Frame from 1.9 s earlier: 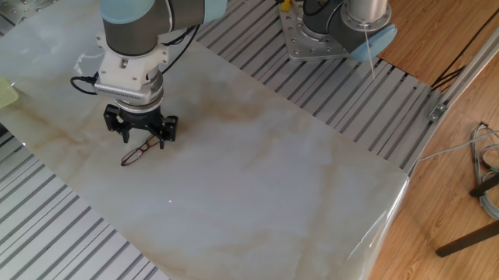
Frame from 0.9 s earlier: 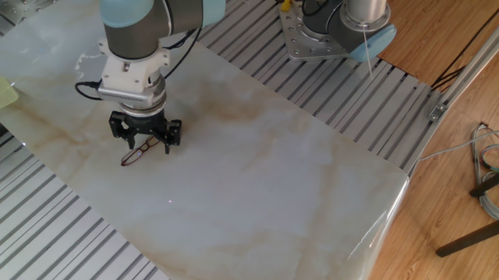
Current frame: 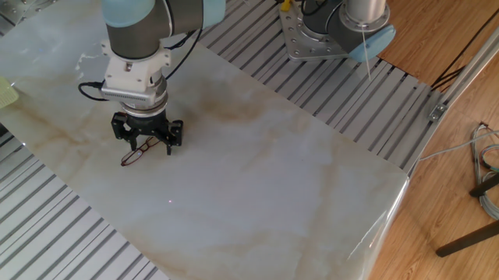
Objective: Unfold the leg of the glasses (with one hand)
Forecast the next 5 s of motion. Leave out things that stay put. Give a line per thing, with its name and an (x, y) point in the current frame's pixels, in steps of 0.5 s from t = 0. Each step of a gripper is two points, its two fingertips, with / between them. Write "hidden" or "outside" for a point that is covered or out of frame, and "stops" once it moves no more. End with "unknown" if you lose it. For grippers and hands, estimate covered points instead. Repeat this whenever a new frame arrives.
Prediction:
gripper: (168, 153)/(136, 149) (171, 157)/(139, 153) (176, 159)/(143, 157) (171, 159)/(137, 156) (167, 156)/(133, 154) (169, 154)/(135, 152) (172, 155)/(139, 154) (176, 156)/(142, 155) (182, 154)/(147, 153) (186, 154)/(151, 153) (179, 155)/(145, 154)

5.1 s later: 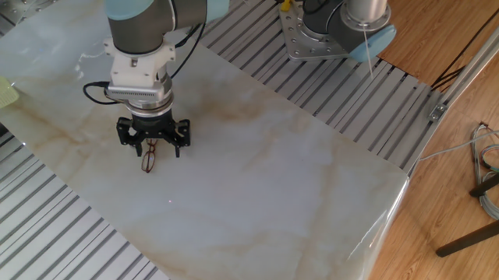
gripper: (177, 155)/(143, 154) (175, 158)/(140, 156) (181, 158)/(147, 157) (194, 156)/(159, 155) (197, 152)/(163, 151) (189, 152)/(155, 152) (180, 151)/(150, 150) (180, 149)/(150, 147) (180, 148)/(151, 146) (179, 149)/(154, 147) (180, 145)/(155, 142)

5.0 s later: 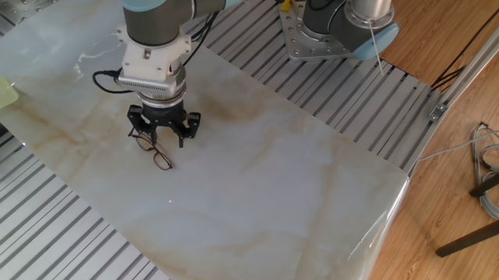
gripper: (180, 145)/(155, 141) (173, 141)/(170, 140) (168, 140)/(167, 140) (162, 143)/(161, 143) (155, 140)/(154, 140) (159, 143)/(158, 143) (161, 146)/(160, 146) (159, 155)/(159, 155) (156, 161)/(155, 161) (148, 158)/(147, 158) (144, 144)/(144, 144)

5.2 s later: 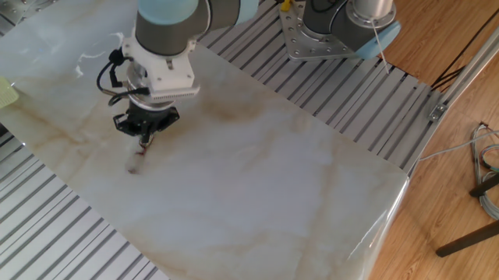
gripper: (145, 140)/(144, 140) (146, 134)/(145, 135) (166, 138)/(141, 141) (175, 144)/(138, 148) (178, 147)/(141, 151) (176, 147)/(141, 150) (174, 145)/(139, 148) (173, 140)/(139, 143) (173, 131)/(140, 135) (174, 125)/(144, 130) (176, 120)/(146, 125)

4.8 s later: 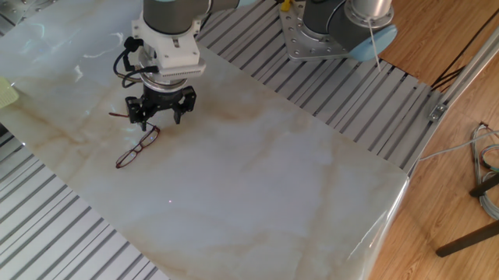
gripper: (175, 121)/(145, 127) (179, 118)/(150, 124) (182, 121)/(152, 127) (181, 124)/(150, 130) (180, 127)/(153, 131) (184, 124)/(157, 127) (189, 114)/(162, 115) (183, 102)/(157, 104) (186, 100)/(161, 100) (172, 100)/(144, 101) (159, 104)/(132, 105)

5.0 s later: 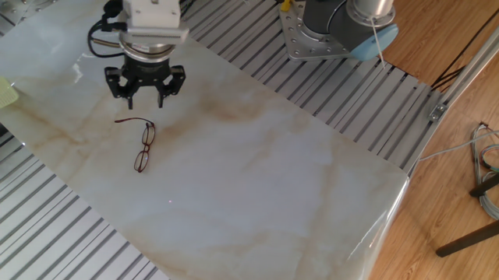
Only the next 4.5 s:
gripper: (159, 104)/(132, 105) (150, 107)/(122, 108) (145, 110)/(115, 112) (149, 109)/(119, 111) (147, 112)/(117, 113) (138, 117)/(108, 119) (136, 118)/(105, 122) (142, 122)/(111, 126) (146, 122)/(115, 126) (146, 124)/(115, 128)

